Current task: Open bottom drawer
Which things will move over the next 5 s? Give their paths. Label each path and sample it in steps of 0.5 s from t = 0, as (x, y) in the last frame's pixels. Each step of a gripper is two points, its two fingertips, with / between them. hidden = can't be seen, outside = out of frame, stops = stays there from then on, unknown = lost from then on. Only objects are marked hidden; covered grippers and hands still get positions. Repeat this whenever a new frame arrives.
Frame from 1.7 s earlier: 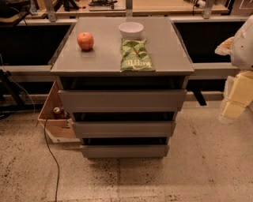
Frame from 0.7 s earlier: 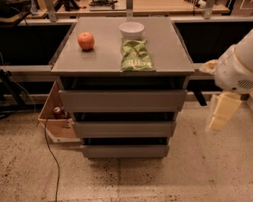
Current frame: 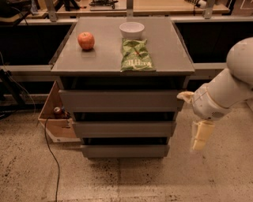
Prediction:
robot gripper with yellow fingers: (178, 97)/(193, 151) (172, 104)/(189, 157) (167, 109)/(180, 160) (163, 113)/(171, 160) (160, 119)/(167, 162) (156, 125)/(163, 165) (151, 130)/(158, 168) (148, 133)/(154, 171) (147, 135)/(150, 172) (145, 137)/(146, 172) (145, 138)/(144, 172)

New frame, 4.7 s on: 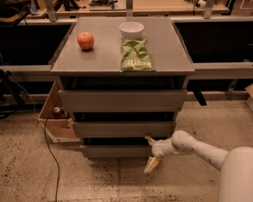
grey drawer: (125, 149) (125, 149) (125, 149) (125, 149) (125, 149) (125, 149) (125, 149) (125, 151) (125, 153) stops
robot gripper with yellow fingers: (145, 137)/(145, 172) (145, 138)/(144, 172) (145, 139)/(143, 171) (146, 140)/(142, 170) (146, 140)/(141, 170) (147, 142)/(141, 168) (147, 143)/(141, 162) (145, 149)/(141, 160) (143, 151)/(140, 165) (143, 150)/(139, 175) (142, 151)/(138, 176)

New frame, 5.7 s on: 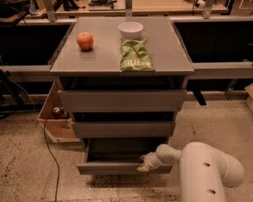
robot gripper with yellow fingers: (140, 159)/(138, 169) (139, 159)/(137, 171) (139, 158)/(137, 174) (139, 156)/(139, 177) (139, 154)/(140, 180) (140, 157)/(140, 167) (139, 159)/(139, 161) (136, 157)/(137, 158) (136, 155)/(136, 157) (133, 158)/(134, 160) (130, 163)/(131, 165)

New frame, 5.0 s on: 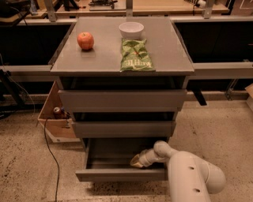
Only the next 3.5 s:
grey drawer: (125, 160) (125, 163) (125, 166) stops
robot gripper with yellow fingers: (130, 163)/(131, 165) (127, 171)/(127, 173) (125, 178)/(126, 180) (125, 180)/(126, 182) (126, 181)/(127, 183) (129, 180)/(131, 182) (140, 174)/(140, 176) (149, 167)/(149, 169)

